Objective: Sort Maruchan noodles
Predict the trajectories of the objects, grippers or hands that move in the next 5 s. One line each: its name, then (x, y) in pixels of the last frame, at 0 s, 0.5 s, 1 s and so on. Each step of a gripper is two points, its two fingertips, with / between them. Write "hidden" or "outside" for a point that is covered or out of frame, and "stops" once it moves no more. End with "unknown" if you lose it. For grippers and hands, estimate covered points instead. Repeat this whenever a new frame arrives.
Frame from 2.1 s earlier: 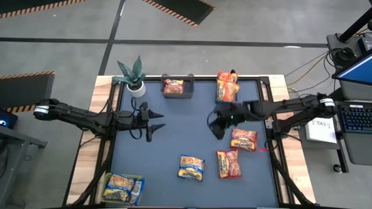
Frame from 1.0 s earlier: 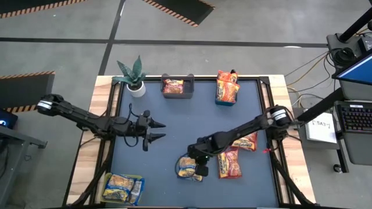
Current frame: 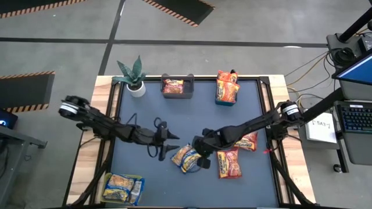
robot's left gripper: (179, 139)/(179, 146) (178, 152)/(177, 159) (177, 153)/(176, 161) (177, 155)/(177, 162) (178, 155)/(177, 162) (178, 155)/(177, 162) (178, 155)/(177, 162) (178, 155)/(177, 162) (178, 154)/(177, 161) (175, 148)/(173, 156) (179, 144)/(178, 156)
robot's right gripper: (196, 154)/(196, 154) (206, 158)/(206, 158) (200, 161)/(201, 159) (197, 164)/(201, 157) (191, 162)/(196, 154) (185, 163)/(189, 156) (186, 161)/(189, 156) (185, 160)/(188, 155) (186, 160)/(187, 156) (187, 157)/(188, 152) (187, 157)/(188, 152)

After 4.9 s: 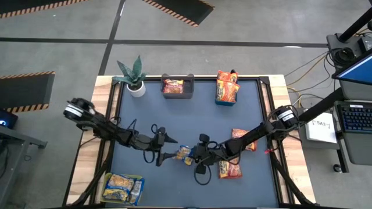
blue and yellow noodle packet: (185, 155) (185, 156) (185, 157) (185, 156) (171, 166) (137, 183) (118, 190) (118, 189) (120, 188) stops
robot's left gripper: (177, 143)/(177, 154) (184, 149)/(183, 159) (183, 152)/(183, 156) (183, 149)/(182, 154) (174, 162)/(172, 167) (136, 166)/(134, 172) (113, 185)/(111, 189) (113, 187)/(111, 191) (118, 177)/(116, 184) (120, 173)/(117, 183) (119, 170)/(117, 182)
robot's right gripper: (187, 157)/(188, 152) (187, 158)/(188, 153) (187, 162)/(188, 153) (197, 156)/(197, 144) (201, 148)/(201, 136) (198, 150)/(198, 139) stops

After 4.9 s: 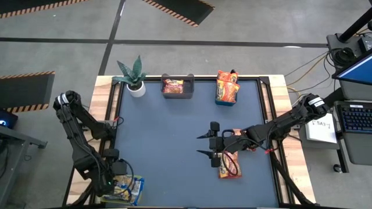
blue and yellow noodle packet: (121, 186) (121, 185) (119, 185) (120, 188) (121, 199) stops
red noodle packet: (229, 164) (229, 164) (229, 164) (229, 164) (229, 164) (229, 164) (229, 164) (229, 164) (228, 162) (218, 156) (205, 149)
robot's left gripper: (119, 170)/(117, 181) (118, 167)/(116, 181) (117, 170)/(116, 174) (117, 172)/(117, 172) (121, 183)/(121, 183) (120, 178)/(120, 178) (144, 173)/(144, 173) (158, 159)/(158, 159) (168, 140)/(168, 140) (168, 138)/(168, 138) (174, 142)/(174, 142)
robot's right gripper: (197, 151)/(197, 140) (197, 151)/(197, 140) (197, 151)/(197, 140) (197, 151)/(197, 140) (197, 151)/(197, 140) (197, 150)/(197, 140) (200, 158)/(201, 148) (206, 166)/(208, 158) (226, 166)/(227, 164) (203, 152)/(203, 152) (203, 142)/(203, 141)

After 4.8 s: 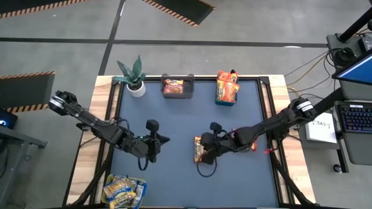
red noodle packet: (205, 149) (205, 149) (205, 149) (203, 148) (202, 147) (202, 147) (202, 147) (202, 146) (203, 146) (197, 142) (197, 142)
robot's left gripper: (170, 139)/(170, 139) (184, 147)/(184, 147) (196, 147)/(196, 147) (198, 145)/(198, 145) (191, 136)/(191, 136) (180, 141)/(180, 141) (193, 146)/(193, 146) (196, 150)/(196, 150) (197, 150)/(197, 150) (186, 140)/(186, 140) (182, 142)/(182, 142)
robot's right gripper: (198, 144)/(198, 143) (211, 140)/(211, 139) (221, 143)/(221, 142) (215, 144)/(215, 143) (214, 143)/(214, 142) (210, 136)/(211, 134) (209, 145)/(209, 144) (215, 155)/(215, 154) (215, 150)/(216, 149) (214, 148)/(215, 146) (214, 147)/(215, 146)

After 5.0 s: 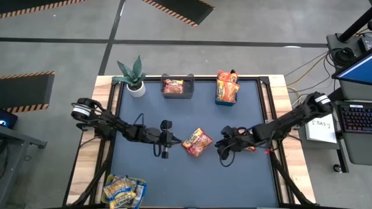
red noodle packet: (197, 142) (195, 141) (192, 140) (190, 140) (189, 140) (189, 140) (189, 139) (188, 135) (185, 113) (186, 74) (185, 74)
robot's left gripper: (182, 142)/(182, 142) (183, 142)/(183, 142) (182, 148)/(182, 148) (185, 146)/(185, 146) (183, 146)/(183, 146) (183, 145)/(183, 145) (184, 145)/(184, 145) (182, 142)/(182, 142) (167, 130)/(167, 130) (157, 110)/(157, 110) (152, 106)/(152, 106)
robot's right gripper: (214, 147)/(215, 146) (200, 156)/(201, 155) (195, 150)/(195, 149) (205, 138)/(206, 137) (201, 138)/(205, 134) (192, 139)/(196, 135) (189, 139)/(191, 137) (189, 137)/(190, 135) (183, 119)/(185, 117) (188, 80)/(191, 78) (187, 77)/(190, 76)

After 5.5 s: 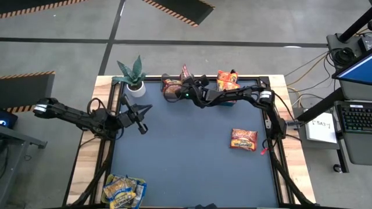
red noodle packet: (244, 140) (244, 140) (244, 140) (244, 140) (244, 140) (228, 138) (188, 132) (174, 128) stops
robot's left gripper: (152, 105)/(152, 105) (152, 105)/(152, 105) (152, 106)/(152, 106) (153, 106)/(153, 106) (153, 106)/(153, 106) (153, 106)/(153, 106) (154, 107)/(154, 107) (161, 112)/(161, 112) (167, 123)/(167, 123) (164, 138)/(164, 138) (166, 136)/(166, 137)
robot's right gripper: (186, 80)/(189, 78) (185, 81)/(190, 78) (187, 77)/(192, 74) (199, 113)/(199, 113) (235, 133)/(235, 133) (245, 138)/(245, 138) (201, 126)/(201, 126) (190, 137)/(190, 137) (190, 125)/(190, 125) (188, 113)/(188, 113) (183, 117)/(183, 117)

